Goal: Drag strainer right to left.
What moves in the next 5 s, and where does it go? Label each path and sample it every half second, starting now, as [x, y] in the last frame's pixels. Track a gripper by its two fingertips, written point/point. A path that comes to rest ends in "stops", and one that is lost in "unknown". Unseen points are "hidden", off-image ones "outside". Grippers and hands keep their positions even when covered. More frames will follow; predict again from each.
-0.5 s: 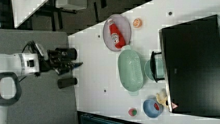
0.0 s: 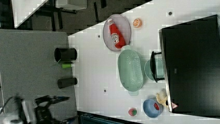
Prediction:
green oval strainer: [131, 70] [131, 70] [131, 70] [131, 70] [131, 70] [130, 70] [125, 72] [119, 75] [115, 77] [110, 79] [103, 76]
black robot gripper: [69, 98]/[78, 117] [91, 87]/[98, 105] [113, 77]/[118, 93] [128, 70]/[131, 84] [133, 67]/[135, 81] [129, 65]/[132, 79] [122, 67]/[125, 80] [116, 69]/[118, 82] [112, 71]/[114, 84] [109, 73]/[110, 85] [102, 71]/[103, 82]

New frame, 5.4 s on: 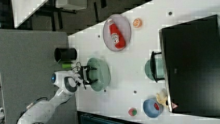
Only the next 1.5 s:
green oval strainer: [98, 74] [95, 77] [93, 80] [93, 80]
black robot gripper: [97, 69]/[98, 80] [95, 72]/[96, 83] [92, 75]/[92, 86] [88, 76]/[87, 88]

